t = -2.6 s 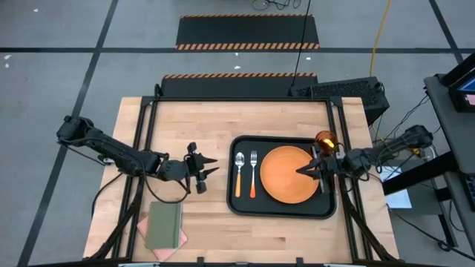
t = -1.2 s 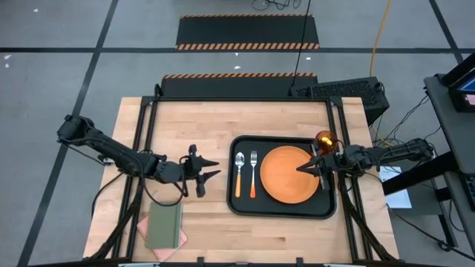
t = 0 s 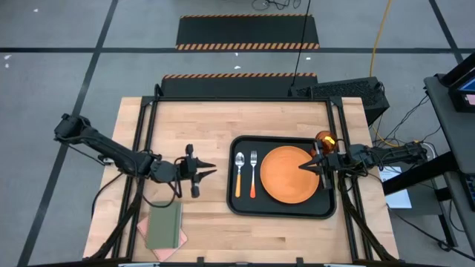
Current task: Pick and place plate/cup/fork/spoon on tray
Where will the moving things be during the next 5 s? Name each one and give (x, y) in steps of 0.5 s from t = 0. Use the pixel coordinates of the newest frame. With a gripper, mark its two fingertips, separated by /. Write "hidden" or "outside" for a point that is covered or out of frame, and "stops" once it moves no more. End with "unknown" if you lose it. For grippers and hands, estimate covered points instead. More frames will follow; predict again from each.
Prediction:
left gripper: (216, 165)/(217, 170) (198, 162)/(198, 163) (192, 156)/(192, 157) (191, 157)/(191, 159) (192, 154)/(192, 156) (189, 153)/(189, 154) (186, 151)/(186, 152) (186, 154)/(186, 156) stops

